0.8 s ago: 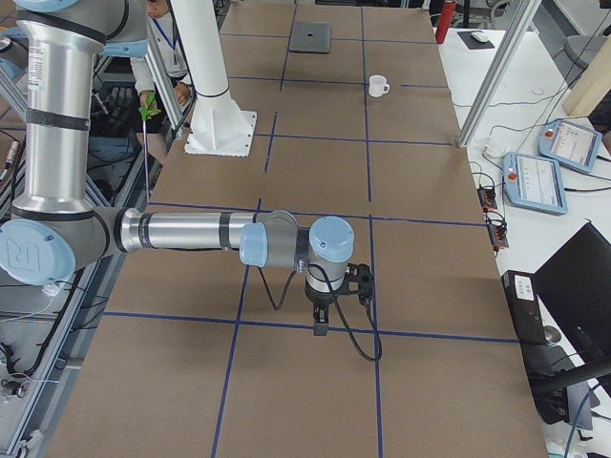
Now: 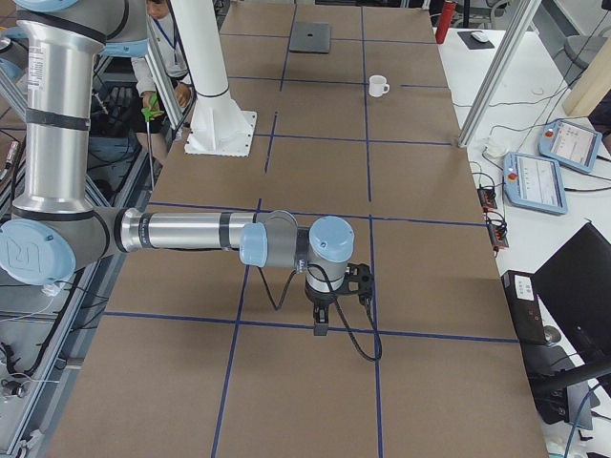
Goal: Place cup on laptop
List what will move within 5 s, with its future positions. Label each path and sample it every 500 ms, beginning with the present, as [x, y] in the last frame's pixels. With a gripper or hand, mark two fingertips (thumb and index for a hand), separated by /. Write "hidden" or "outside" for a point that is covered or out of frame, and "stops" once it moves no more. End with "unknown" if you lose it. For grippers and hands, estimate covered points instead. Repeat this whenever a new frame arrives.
white cup: [378, 86] [378, 86] [378, 86] [378, 86] [378, 86] [378, 86] [362, 66] [344, 43] [328, 24] [321, 24] [316, 24]
right gripper: outside [361, 35]/[361, 32] [369, 53]/[369, 50] [378, 73]/[378, 69] [386, 92]/[386, 89] [387, 93]/[387, 91] [372, 72]/[372, 70] [353, 49]/[353, 47] [337, 29]/[337, 27] [330, 27]/[330, 25] [325, 26]/[324, 24]

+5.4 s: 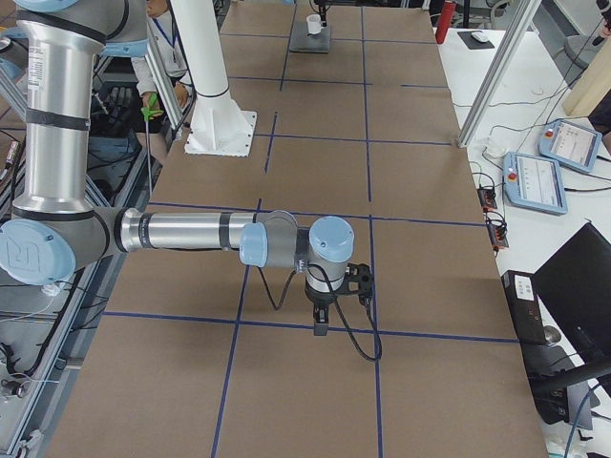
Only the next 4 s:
hand on the left: [152, 102]/[147, 108] [151, 101]/[146, 107] [150, 101]/[146, 107] [150, 101]/[145, 107] [151, 101]/[146, 106] [152, 100]/[147, 105] [153, 97]/[149, 103] [155, 91]/[151, 96] [156, 87]/[153, 93]
hand on the right: [180, 100]/[182, 106] [180, 100]/[182, 106] [180, 100]/[182, 106] [178, 99]/[182, 104] [175, 89]/[178, 95] [171, 77]/[174, 84] [170, 72]/[172, 79] [173, 79]/[174, 86] [175, 83]/[176, 91]

